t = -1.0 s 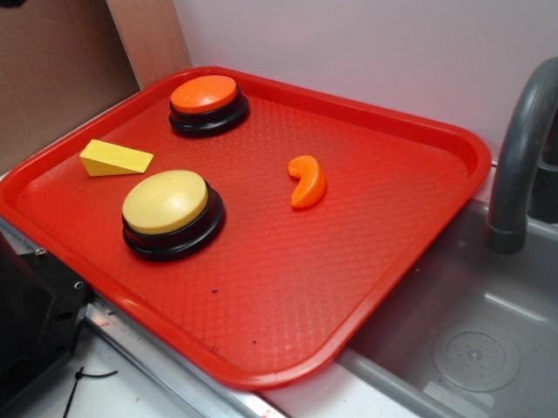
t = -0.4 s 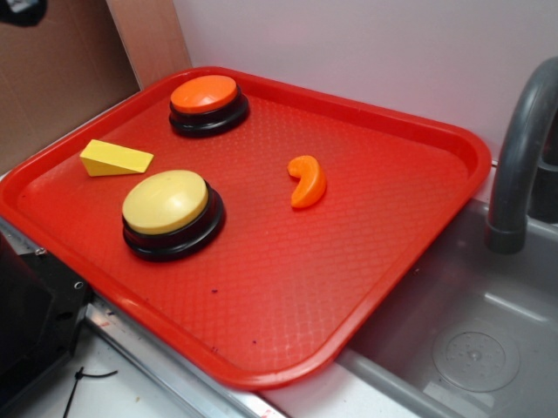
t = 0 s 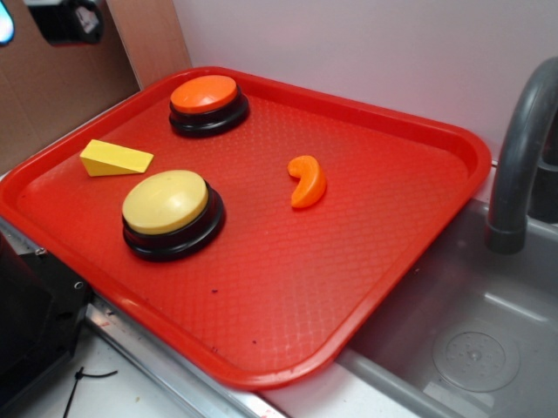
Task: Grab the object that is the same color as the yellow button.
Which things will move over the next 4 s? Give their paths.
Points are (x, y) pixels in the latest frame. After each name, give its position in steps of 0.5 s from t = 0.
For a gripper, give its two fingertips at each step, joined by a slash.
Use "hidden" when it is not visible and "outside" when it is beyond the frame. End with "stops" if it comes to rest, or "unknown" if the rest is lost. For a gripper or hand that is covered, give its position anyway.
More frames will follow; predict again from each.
yellow wedge block: (114, 159) (114, 159) (114, 159) (113, 159) (113, 156) (114, 152) (116, 125) (147, 68) (176, 52)
robot's right gripper: (10, 41)/(82, 39) (63, 102)/(133, 80) (81, 152)/(130, 118) (92, 183)/(121, 146) (92, 187)/(121, 151) (96, 180)/(119, 153) (93, 144)/(134, 126) (133, 79)/(186, 69) (185, 56)/(229, 60)

